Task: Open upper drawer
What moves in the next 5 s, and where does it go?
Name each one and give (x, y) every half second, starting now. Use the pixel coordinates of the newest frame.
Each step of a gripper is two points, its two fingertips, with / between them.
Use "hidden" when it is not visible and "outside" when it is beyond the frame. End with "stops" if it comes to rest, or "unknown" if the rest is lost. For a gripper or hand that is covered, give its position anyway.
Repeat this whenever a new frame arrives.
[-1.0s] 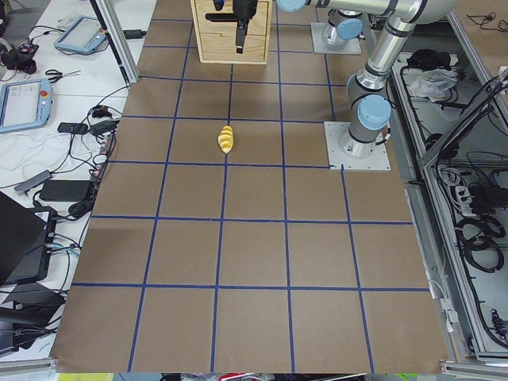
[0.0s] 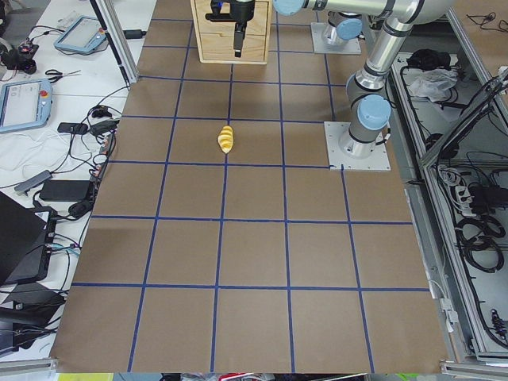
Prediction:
black robot gripper: (237, 56)/(238, 50) (235, 56)/(236, 50) (233, 55)/(233, 48) (230, 45)/(230, 39) (227, 36)/(228, 31) (229, 36)/(230, 30) stops

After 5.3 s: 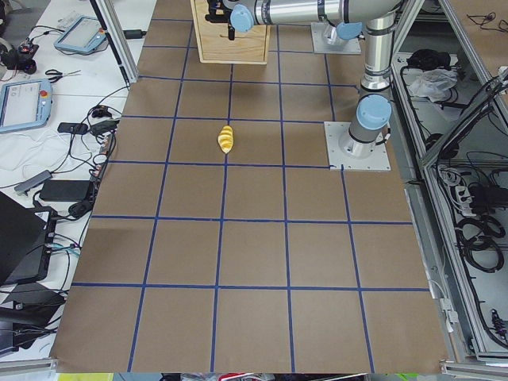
wooden drawer with black handle: (231, 17) (231, 19) (230, 22) (230, 25) (230, 29) (230, 32) stops
black robot gripper: (231, 40)/(231, 33) (228, 44)/(229, 38) (226, 48)/(226, 42) (224, 53)/(225, 47) (224, 59)/(225, 52) (225, 64)/(226, 57) (225, 66)/(226, 59) (228, 65)/(229, 58) (231, 65)/(231, 58) (234, 64)/(234, 57) (237, 59)/(237, 52)

